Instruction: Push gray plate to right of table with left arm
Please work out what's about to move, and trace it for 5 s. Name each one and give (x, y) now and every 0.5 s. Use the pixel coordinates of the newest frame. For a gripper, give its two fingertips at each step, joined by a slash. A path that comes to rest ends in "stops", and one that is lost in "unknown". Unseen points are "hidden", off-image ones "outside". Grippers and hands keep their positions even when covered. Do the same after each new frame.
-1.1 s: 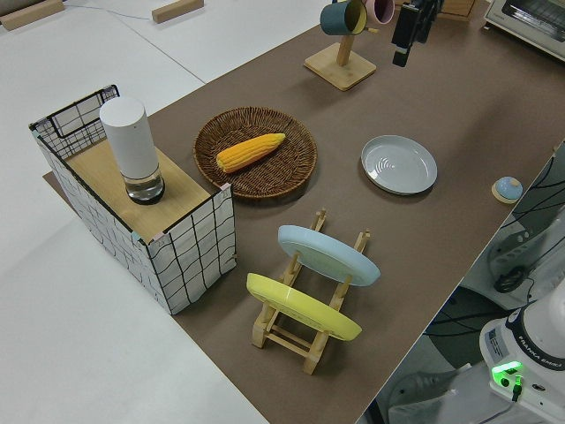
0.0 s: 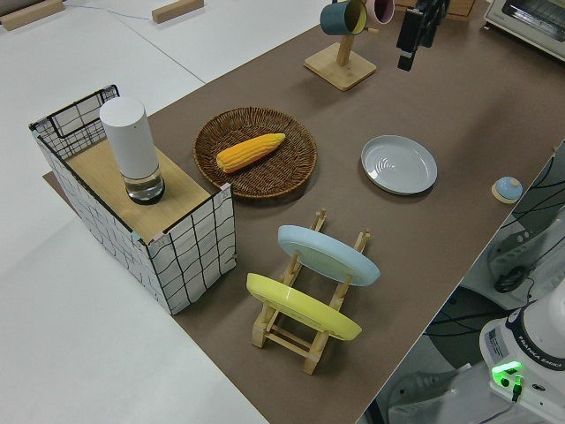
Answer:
gray plate: (399, 164) (399, 164) (399, 164) (399, 164) (399, 164) (411, 152) (430, 131) (447, 112) (455, 103) (462, 95) (462, 95)
robot gripper: (403, 70)/(405, 68) (394, 111)/(396, 109) (384, 152)/(386, 150) (377, 184)/(379, 182) (378, 197)/(380, 195) (395, 183)/(397, 181) (420, 158)/(422, 157) (442, 137)/(443, 135) (452, 128)/(454, 126) (461, 119)/(463, 118) (448, 121)/(450, 119)

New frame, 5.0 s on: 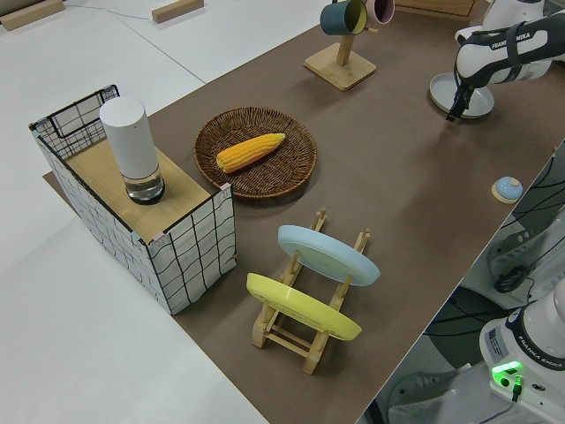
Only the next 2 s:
robot gripper: (448, 121)/(450, 119) (411, 117)/(413, 115) (390, 104)/(392, 102) (393, 79)/(395, 77) (396, 54)/(398, 52)

